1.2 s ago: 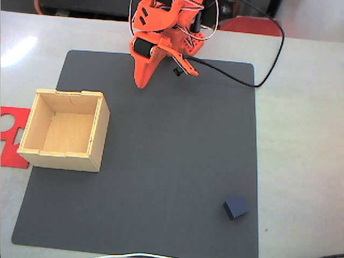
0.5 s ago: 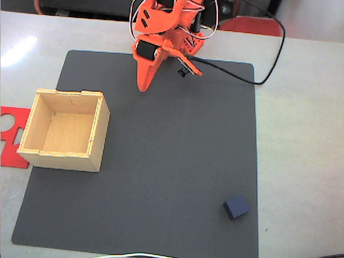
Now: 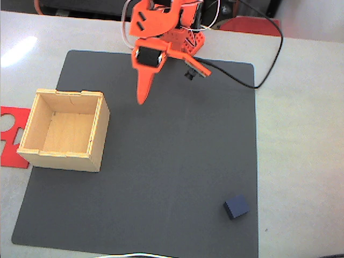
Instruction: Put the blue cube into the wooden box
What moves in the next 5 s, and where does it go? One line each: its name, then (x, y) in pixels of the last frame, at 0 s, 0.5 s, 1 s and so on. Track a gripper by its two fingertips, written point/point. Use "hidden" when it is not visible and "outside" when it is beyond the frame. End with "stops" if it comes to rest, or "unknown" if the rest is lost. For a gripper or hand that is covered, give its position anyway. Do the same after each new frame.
blue cube: (236, 207) (236, 207) (236, 207) (236, 207) (236, 207) (229, 205) (184, 186) (51, 125) (30, 117) (47, 122) (57, 130)
gripper: (142, 103)/(141, 105) (120, 145)/(122, 153) (174, 178)/(182, 187) (208, 192)/(229, 211) (226, 199)/(247, 218) (236, 201)/(245, 209) (195, 190)/(203, 200) (42, 113)/(35, 120) (37, 116)/(26, 123) (50, 117)/(39, 125) (69, 128)/(60, 137)

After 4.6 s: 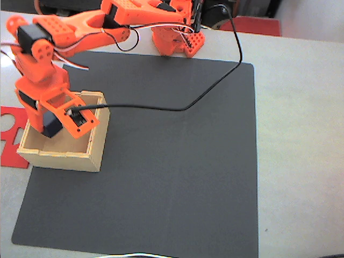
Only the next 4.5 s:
blue cube: (51, 125) (59, 131) (63, 135) stops
gripper: (55, 120)/(45, 128) (69, 128)/(60, 137) (69, 128)/(57, 140) (45, 106)/(33, 112) (136, 3)/(136, 3) outside outside (163, 78)/(163, 78) (165, 97)/(165, 97) (163, 97)/(163, 97)

